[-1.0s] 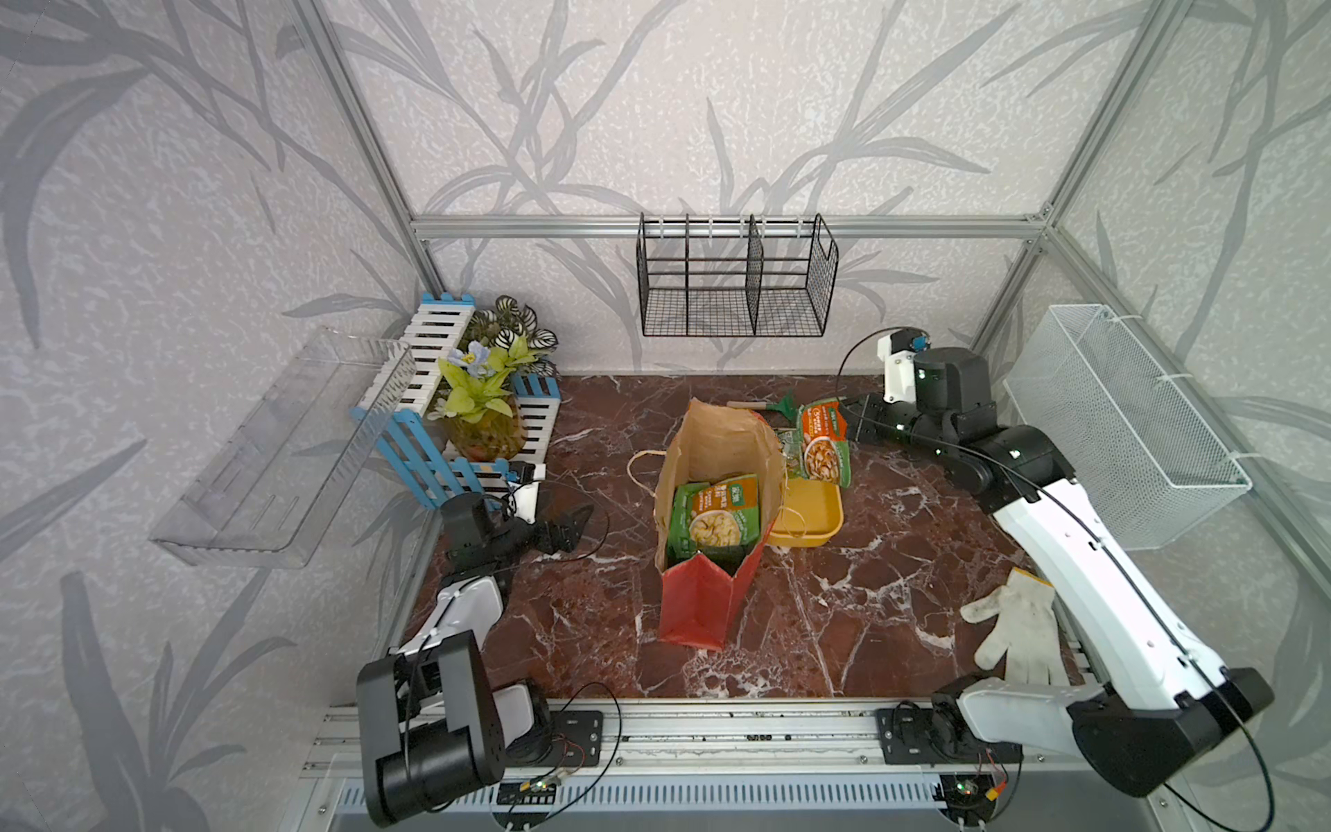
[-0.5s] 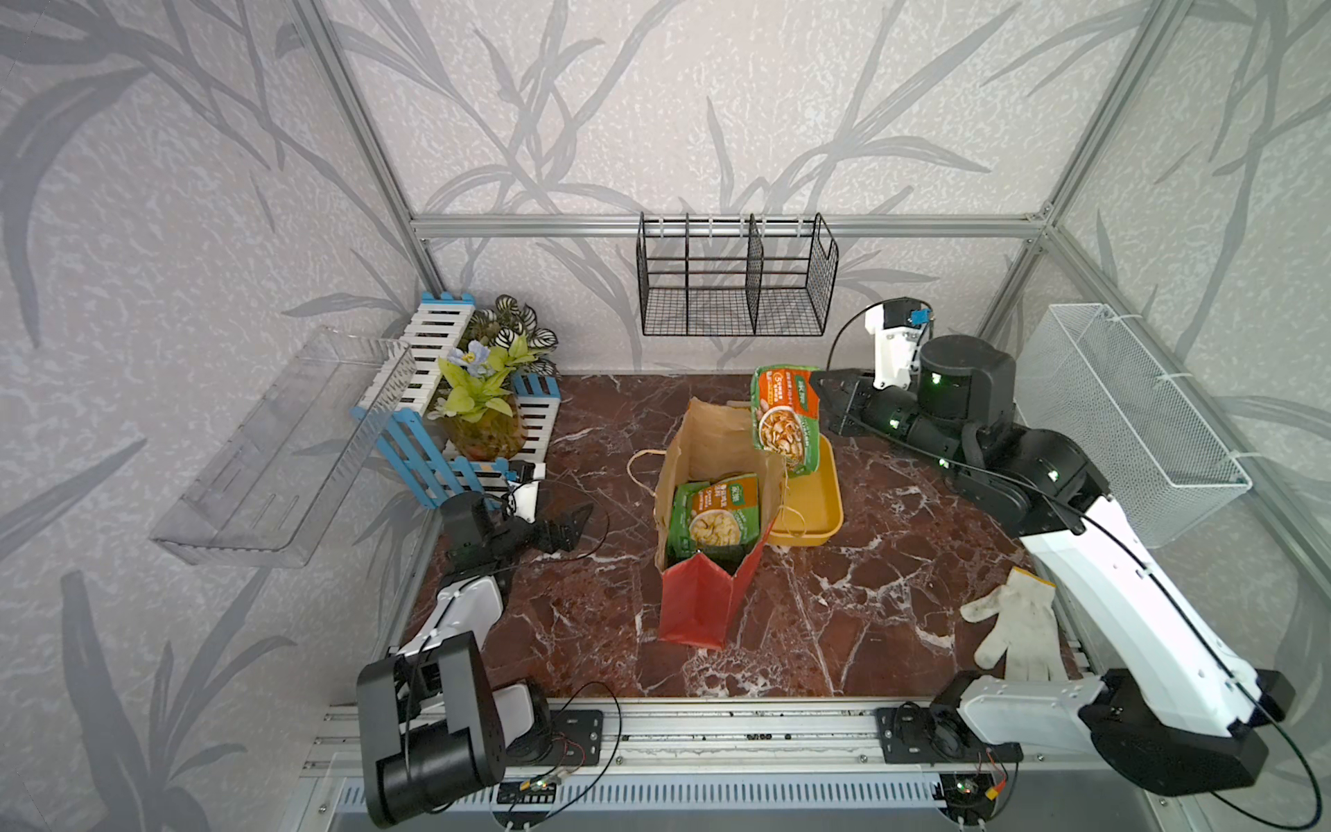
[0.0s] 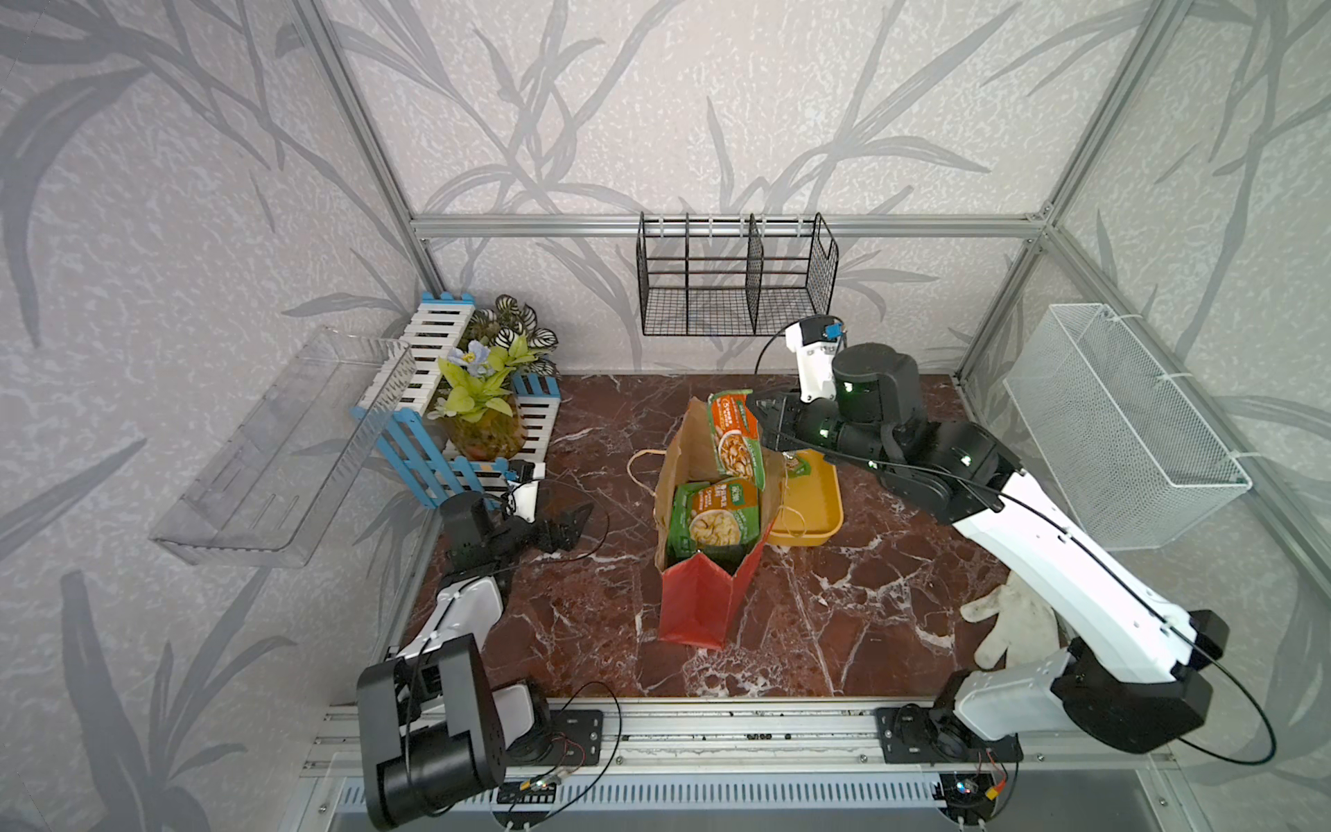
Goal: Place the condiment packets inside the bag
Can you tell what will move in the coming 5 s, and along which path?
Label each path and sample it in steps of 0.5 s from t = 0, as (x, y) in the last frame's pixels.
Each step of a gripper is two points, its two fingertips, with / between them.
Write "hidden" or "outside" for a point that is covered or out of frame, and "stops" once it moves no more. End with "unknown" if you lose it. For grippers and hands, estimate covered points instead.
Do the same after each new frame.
orange and green condiment packet: (736, 441) (710, 500) (701, 520) stops
small green and silver packet: (786, 453) (786, 453) (786, 453) (786, 453) (787, 453) (795, 445) (797, 408) (741, 424) (679, 517) (684, 528) (684, 528)
red and brown paper bag: (715, 520) (700, 522) (695, 522) stops
left gripper: (593, 505)/(576, 545) (593, 505)/(576, 545) (593, 505)/(576, 545) (593, 505)/(576, 545) (593, 505)/(576, 545) (593, 505)/(576, 545) (594, 505)/(576, 545) (589, 503)/(573, 542) (584, 499)/(570, 538) (585, 495)/(574, 532) (599, 471)/(593, 507)
right gripper: (749, 397)/(751, 410) (802, 375)/(808, 402) (815, 403)/(817, 427) (783, 434)/(784, 452) (775, 440)/(779, 457) (786, 438)/(791, 449) (796, 411)/(799, 422) (734, 417)/(740, 432) (703, 442)/(720, 480) (800, 439)/(815, 482) (868, 479)/(878, 509)

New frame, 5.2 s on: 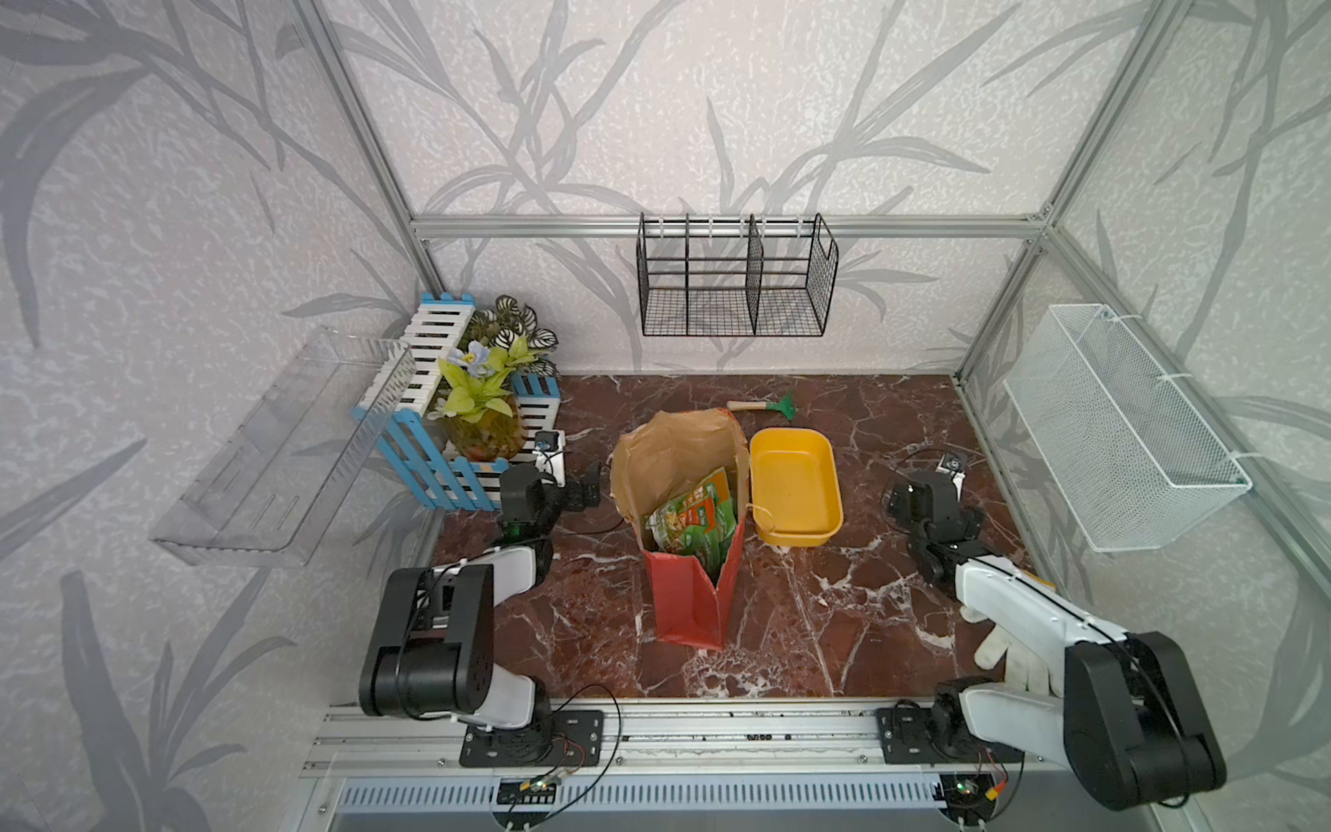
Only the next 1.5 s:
left gripper: (603, 464)/(599, 499) (590, 498)/(590, 520) stops

